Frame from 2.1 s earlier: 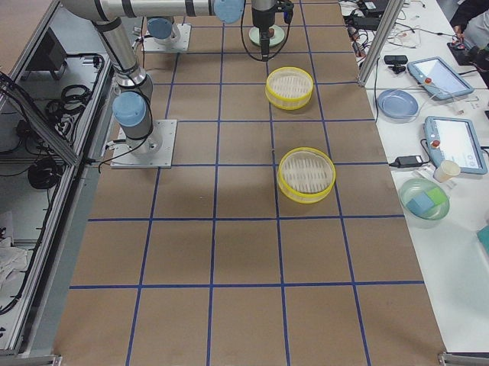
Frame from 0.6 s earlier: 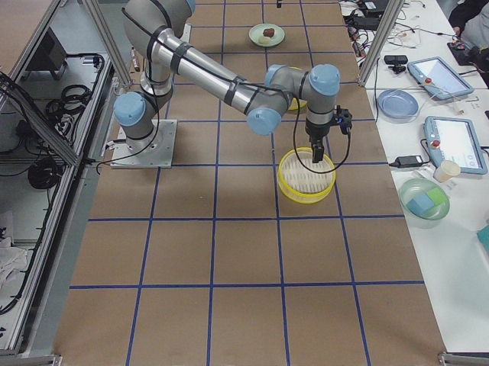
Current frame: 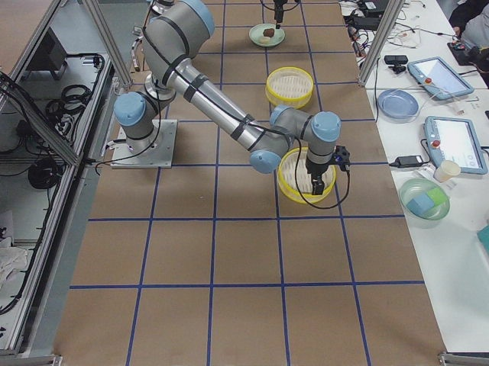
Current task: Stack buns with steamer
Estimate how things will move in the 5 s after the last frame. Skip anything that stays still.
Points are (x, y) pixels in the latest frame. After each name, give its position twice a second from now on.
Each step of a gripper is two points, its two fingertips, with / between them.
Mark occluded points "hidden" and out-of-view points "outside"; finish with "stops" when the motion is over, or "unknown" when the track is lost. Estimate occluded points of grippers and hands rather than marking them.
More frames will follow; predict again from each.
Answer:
yellow steamer basket: (306, 175) (305, 175) (304, 176) (303, 174) (304, 166) (305, 157) (306, 143) (306, 128) stops
white bun: (264, 40) (264, 40) (264, 40) (264, 40) (264, 40) (264, 40) (264, 40) (264, 40) (264, 40) (270, 40) (280, 40)
robot's left gripper: (275, 20)/(277, 28) (269, 28)/(269, 36) (267, 31)/(268, 38) (267, 34)/(268, 40) (271, 34)/(271, 38) (275, 30)/(275, 30) (279, 24)/(279, 24) (268, 32)/(270, 37) (265, 34)/(267, 40) (266, 38)/(266, 39) (275, 29)/(275, 30)
robot's right gripper: (311, 173)/(315, 193) (308, 188)/(311, 200) (308, 194)/(310, 203) (309, 197)/(310, 199) (312, 193)/(313, 194) (311, 184)/(312, 186) (311, 157)/(312, 159) (310, 147)/(311, 149) stops

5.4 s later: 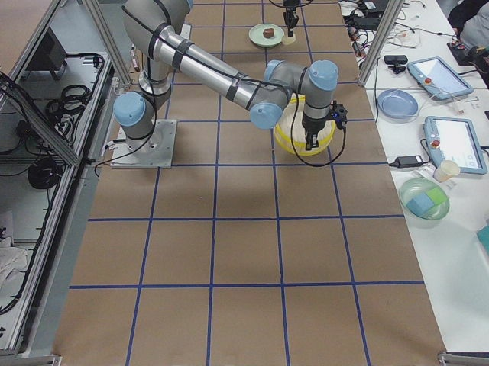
yellow steamer basket: (304, 127) (304, 127) (304, 126) (305, 124) (303, 113) (299, 97) (296, 81) (294, 74) stops
white bun: (289, 40) (293, 56) hidden hidden hidden hidden hidden hidden hidden hidden hidden
robot's left gripper: (290, 36)/(290, 36) (296, 55)/(297, 56) (291, 66)/(293, 66) (289, 61)/(297, 62) (295, 38)/(303, 42) (286, 12)/(291, 19) (273, 13)/(278, 21) (269, 27)/(274, 35) (269, 34)/(271, 38) (275, 29)/(276, 31) (286, 19)/(287, 19)
robot's right gripper: (308, 148)/(309, 149) (308, 148)/(308, 150) (308, 148)/(308, 150) (308, 147)/(308, 149) (308, 126)/(308, 127) (298, 90)/(298, 91) (289, 84)/(288, 85) (287, 89)/(286, 90) stops

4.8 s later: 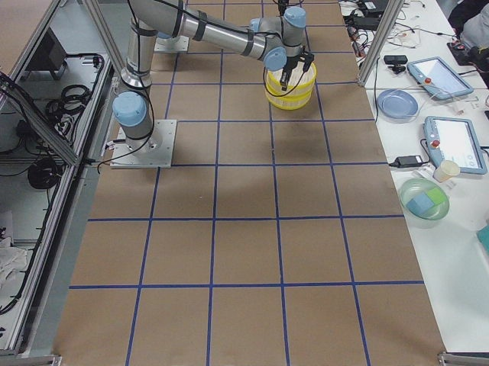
robot's left gripper: (281, 22)/(282, 24) (289, 19)/(290, 20) (297, 22)/(298, 22) (301, 23)/(302, 23) (303, 24)/(305, 24) (301, 35)/(302, 34) (295, 48)/(297, 48) (294, 55)/(299, 56) (292, 55)/(303, 54) (294, 40)/(302, 43) (283, 6)/(287, 15)
robot's right gripper: (285, 89)/(284, 90) (284, 89)/(284, 90) (284, 89)/(284, 90) (285, 89)/(284, 90) (285, 90)/(284, 91) (285, 90)/(284, 91) (287, 85)/(284, 93) (290, 75)/(286, 89) (279, 57)/(275, 72) (271, 45)/(269, 60) (270, 44)/(268, 58)

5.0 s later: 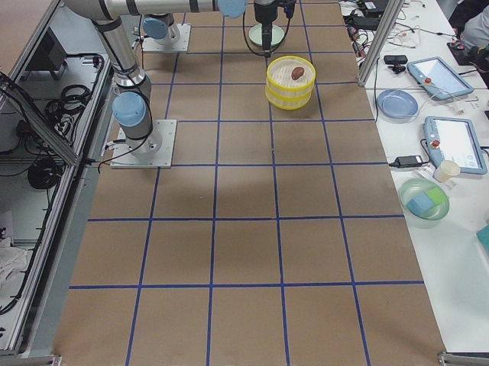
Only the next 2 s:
robot's left gripper: (282, 4)/(286, 13) outside outside outside outside

